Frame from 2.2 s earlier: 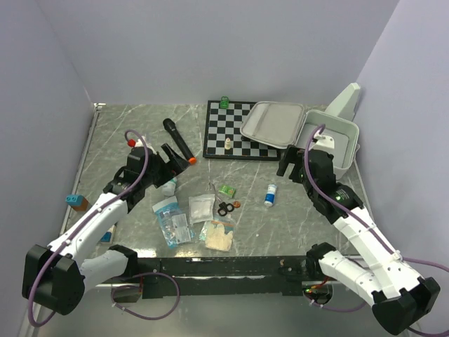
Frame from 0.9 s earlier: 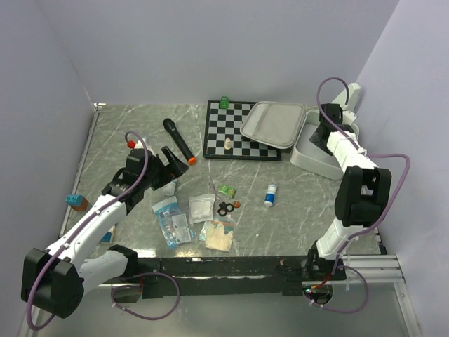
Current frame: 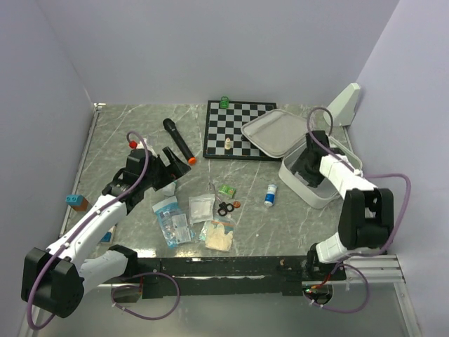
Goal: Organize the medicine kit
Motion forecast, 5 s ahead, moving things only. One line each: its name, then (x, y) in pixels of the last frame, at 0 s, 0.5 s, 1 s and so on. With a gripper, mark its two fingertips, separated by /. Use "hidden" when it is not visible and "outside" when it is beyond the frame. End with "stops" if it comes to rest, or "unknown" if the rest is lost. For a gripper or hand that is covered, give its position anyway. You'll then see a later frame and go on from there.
grey medicine case with lid: (301, 157) (295, 167) (283, 173) (273, 178) stops
white bottle with teal label: (170, 184) (170, 184) (170, 184) (170, 184) (170, 184) (170, 184) (169, 184) (182, 179) (228, 160) (253, 182) (252, 184)
white roll with blue label: (270, 195) (267, 197) (249, 199) (233, 199) stops
small round red tin: (236, 204) (236, 204) (231, 202) (226, 201) stops
robot's left gripper: (172, 178)/(189, 168) (172, 182)/(189, 172) (172, 184)/(188, 173) (166, 186)/(183, 175) (155, 176)/(175, 165) (154, 176)/(174, 170) (158, 182)/(175, 179) (162, 184)/(172, 183) (226, 170)/(235, 168) (251, 183)/(261, 180) (247, 185)/(256, 182)
robot's right gripper: (295, 174)/(308, 184) (269, 182)/(284, 191) (246, 189)/(262, 198) (223, 184)/(242, 194) (236, 179)/(259, 184) (250, 189)/(273, 189) (253, 191)/(276, 191) (256, 189)/(279, 189) (262, 188)/(286, 190) (267, 187)/(291, 190) (268, 189)/(292, 193)

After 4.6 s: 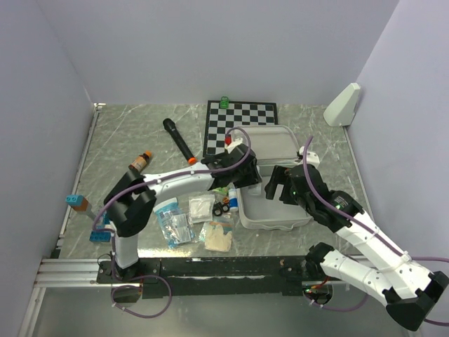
brown bottle with orange cap: (140, 162) (140, 162) (140, 162) (140, 162) (140, 162) (141, 162) (142, 164) (153, 167) (214, 169) (270, 172) (281, 184)
robot's left gripper: (250, 183)/(260, 181) (247, 185)/(256, 182) (246, 184)/(268, 178) (172, 155)/(192, 142) (138, 158)/(158, 148) (130, 158)/(150, 150) (136, 169)/(154, 164) (143, 174)/(152, 171) (212, 161)/(221, 159) (270, 187)/(279, 185) (274, 194)/(283, 191)
robot's right gripper: (267, 187)/(291, 191) (268, 189)/(292, 193) (268, 191)/(292, 195) (267, 193)/(291, 196) (261, 192)/(284, 194) (258, 195)/(280, 197) (257, 196)/(279, 197) (257, 196)/(279, 197) (264, 189)/(287, 191) (277, 191)/(300, 195) (279, 193)/(302, 197)

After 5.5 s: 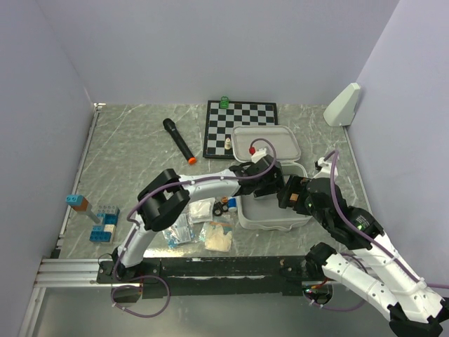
white bottle with teal label: (258, 185) (258, 185) (258, 185) (258, 185) (258, 185) (253, 186) (246, 186) stops
brown bottle with orange cap: (292, 195) hidden (292, 196) (288, 194) (279, 189) (265, 187) (258, 186) stops
white roll with blue label: (232, 199) (232, 199) (232, 199) (232, 199) (232, 199) (232, 199) (232, 199) (232, 199) (230, 199) (242, 187) (260, 170)
robot's left gripper: (269, 193)/(286, 189) (250, 180)/(268, 176) (216, 199)/(233, 195) (215, 196)/(231, 192) (217, 196)/(232, 192) (216, 199)/(231, 195) (214, 200)/(230, 196) (217, 203)/(233, 200) (225, 201)/(235, 199) (222, 190)/(227, 189) (257, 176)/(261, 175)
robot's right gripper: (279, 194)/(302, 198) (279, 195)/(303, 201) (281, 196)/(302, 203) (286, 195)/(298, 199) (274, 191)/(285, 192) (259, 188)/(271, 187) (253, 181)/(276, 180) (261, 180)/(283, 182) (263, 185)/(285, 186) (265, 184)/(287, 186) (268, 181)/(291, 184)

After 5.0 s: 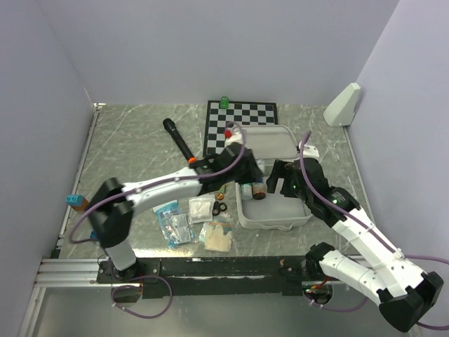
white roll with blue label: (260, 169) (269, 187) (283, 189) hidden (279, 187) (272, 188) (266, 188) stops
robot's left gripper: (257, 176)/(262, 175) (268, 188)/(272, 188) (264, 186)/(277, 184) (229, 178)/(243, 176) (191, 197)/(204, 193) (193, 196)/(205, 192) (192, 197)/(204, 193) (203, 178)/(221, 173) (203, 182)/(222, 181) (207, 183)/(225, 185) (205, 183)/(218, 185)
robot's right gripper: (268, 181)/(291, 184) (276, 184)/(299, 187) (276, 186)/(299, 189) (276, 189)/(298, 194) (278, 191)/(288, 193) (267, 189)/(275, 190) (260, 184)/(281, 185) (266, 176)/(288, 179) (268, 180)/(290, 182) (268, 186)/(289, 188) (268, 186)/(290, 188)

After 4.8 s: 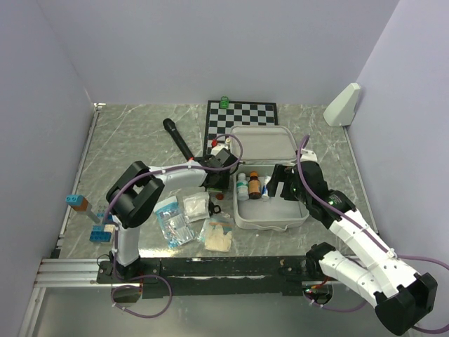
small green box: (215, 187) hidden hidden hidden hidden hidden (276, 192) stops
robot's left gripper: (208, 183)/(222, 185) (202, 173)/(216, 174) (245, 169)/(260, 172) (270, 179)/(284, 183) (273, 189)/(286, 192) (268, 186)/(282, 187) (266, 183)/(284, 185) (248, 164)/(268, 164) (208, 185)/(219, 185) (211, 192)/(222, 193) (216, 194)/(225, 196)
robot's right gripper: (268, 186)/(289, 188) (269, 187)/(290, 189) (273, 184)/(295, 188) (281, 186)/(303, 190) (282, 187)/(304, 191) (282, 188)/(304, 192) (282, 188)/(304, 193) (280, 192)/(301, 197) (275, 193)/(294, 196) stops

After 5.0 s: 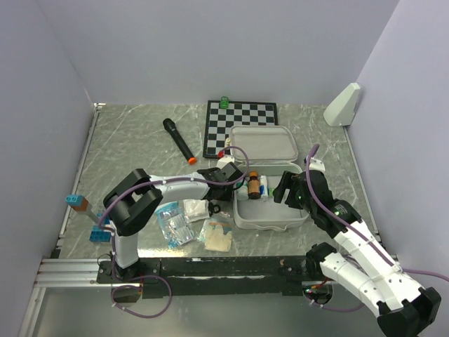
small green box: (276, 192) (276, 192) (276, 192) (276, 192) (276, 192) (276, 192) (276, 192) hidden hidden (278, 184) (274, 180)
robot's left gripper: (216, 194)/(225, 196) (218, 194)/(222, 195) (220, 173)/(225, 173) (269, 175)/(273, 176) (277, 179)/(278, 179) (251, 174)/(257, 175) (230, 194)/(235, 195) (214, 190)/(219, 191) (206, 193)/(211, 193) (201, 193)/(207, 193) (194, 197)/(199, 196)
robot's right gripper: (274, 192)/(294, 196) (274, 192)/(293, 196) (275, 189)/(294, 192) (281, 189)/(301, 193) (282, 190)/(302, 194) (281, 192)/(299, 196) (281, 201)/(284, 202) (276, 199)/(277, 199) (275, 186)/(275, 186) (278, 179)/(290, 182) (278, 184)/(288, 187)

